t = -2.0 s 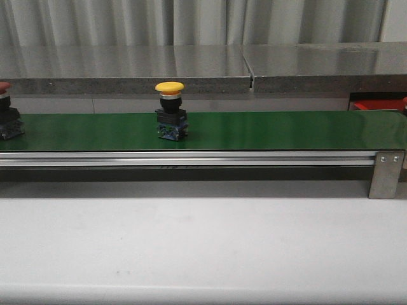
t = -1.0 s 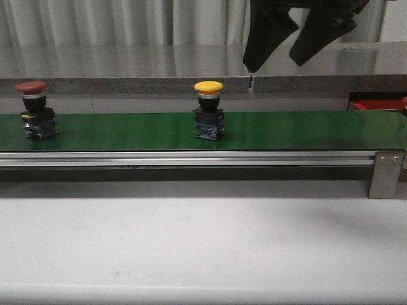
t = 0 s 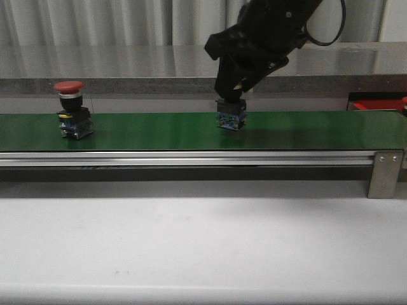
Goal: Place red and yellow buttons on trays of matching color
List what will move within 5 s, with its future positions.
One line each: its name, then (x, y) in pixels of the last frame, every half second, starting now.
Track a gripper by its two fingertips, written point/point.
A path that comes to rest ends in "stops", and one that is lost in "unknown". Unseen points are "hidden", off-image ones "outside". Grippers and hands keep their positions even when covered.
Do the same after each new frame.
yellow push button: (233, 102) (342, 72) hidden hidden hidden hidden hidden hidden hidden hidden hidden
red push button: (73, 110) (91, 110) (110, 110) (129, 110) (148, 110) (167, 110) (185, 109) (203, 109) (222, 109) (238, 108) (290, 90)
robot's right gripper: (221, 84)/(240, 82) (336, 37)/(359, 38) outside outside outside outside outside (318, 13)/(351, 20) (249, 75)/(275, 73) (228, 91)/(248, 89) (249, 67)/(265, 66)

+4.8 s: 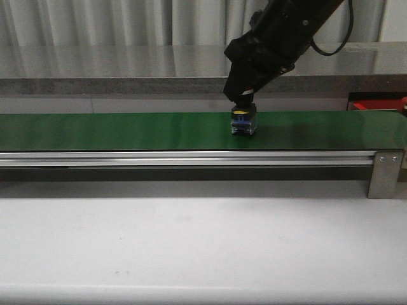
red push button: (245, 107) (357, 66) hidden hidden hidden hidden hidden hidden hidden hidden hidden
robot's right gripper: (229, 88)/(245, 86) (334, 39)/(352, 40) outside outside outside outside outside outside outside outside outside

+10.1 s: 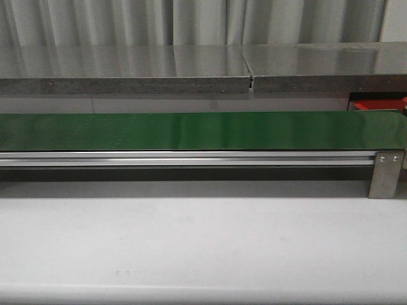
yellow push button: hidden hidden hidden hidden (7, 110) (22, 110) (39, 110) (57, 109) (75, 109) (94, 109) (111, 109)

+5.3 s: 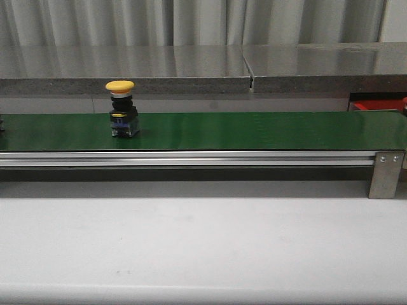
yellow push button: (122, 109) (141, 109) (160, 108) (178, 108) (197, 108) (217, 108) (239, 100) (292, 71) (397, 52) hidden hidden
red push button: (0, 114) (6, 109) (21, 109) (36, 108) (53, 108) (73, 108) (91, 108) (107, 108) (125, 108) (143, 108) (161, 107)
robot's right gripper: outside outside outside (252, 1)/(287, 10) (218, 56)/(249, 61) (215, 78)/(245, 80) (221, 84)/(240, 85) (278, 41)/(298, 43) outside outside outside

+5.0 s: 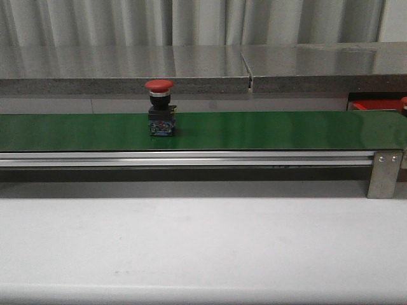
red push button: (161, 107) (181, 107) (201, 107) (220, 107) (239, 107) (259, 106) (279, 100) (309, 69) (328, 50) hidden hidden
robot's right gripper: outside outside outside outside (352, 2)/(387, 14) (271, 52)/(303, 60) (251, 96)/(279, 99) (259, 90)/(274, 91) (342, 30)/(359, 33) outside outside

